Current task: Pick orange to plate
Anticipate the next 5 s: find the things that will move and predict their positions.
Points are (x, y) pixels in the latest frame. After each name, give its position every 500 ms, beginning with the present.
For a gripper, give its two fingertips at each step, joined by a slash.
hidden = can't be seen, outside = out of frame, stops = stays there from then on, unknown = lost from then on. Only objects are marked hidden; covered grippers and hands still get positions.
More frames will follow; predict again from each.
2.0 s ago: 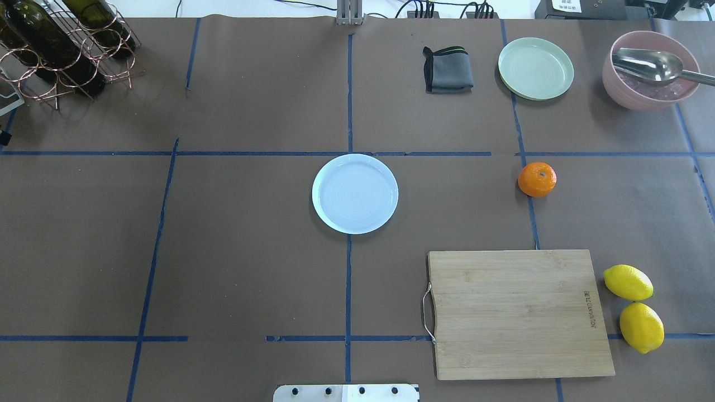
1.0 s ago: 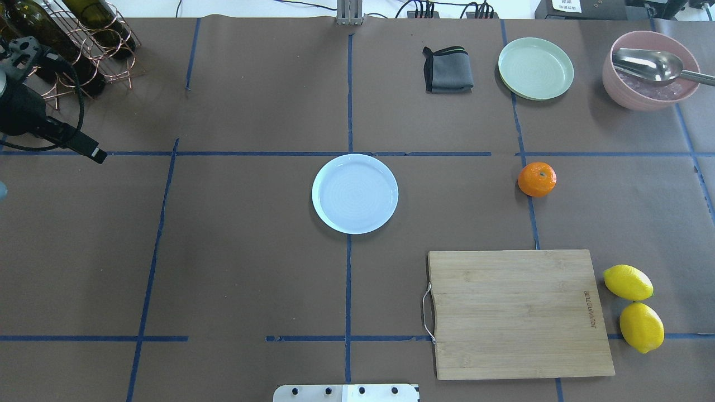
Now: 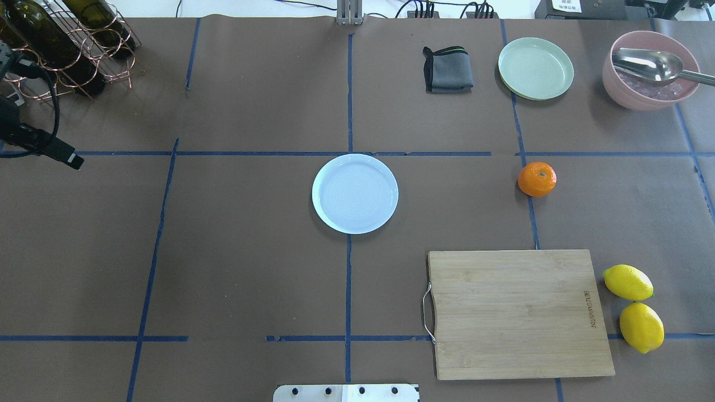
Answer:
orange: (537, 180) (537, 180) (537, 180) (537, 180) (537, 180) (537, 180) (537, 180) (537, 180) (499, 165) (415, 148) (380, 162)
robot's left gripper: (45, 151)/(80, 164) outside/(9, 155) outside outside outside outside stops
robot's right gripper: outside outside outside (639, 155)/(679, 149) (556, 171)/(597, 165) (529, 175)/(567, 170) (521, 179)/(558, 174) (516, 189)/(553, 183) (484, 171)/(514, 167) (401, 153)/(433, 153) (329, 167)/(361, 169)

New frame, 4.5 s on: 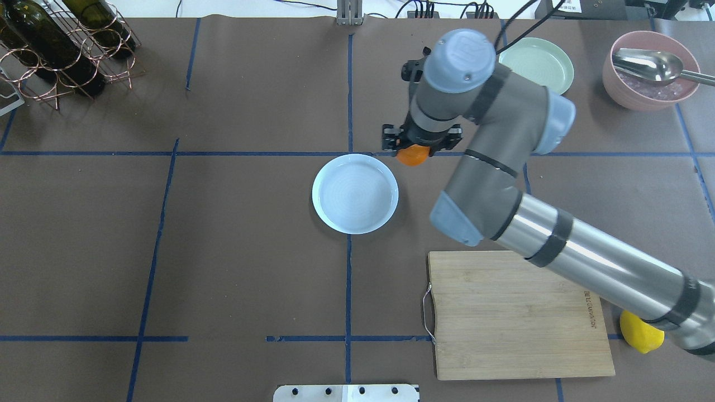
orange: (413, 147) (379, 162) (348, 175) stops
robot's right gripper: (399, 153)/(431, 153) (329, 167)/(361, 169) (333, 179)/(364, 181) (332, 181)/(366, 183) (348, 143)/(393, 147) (464, 86)/(510, 84) (613, 64)/(655, 52) outside outside outside outside

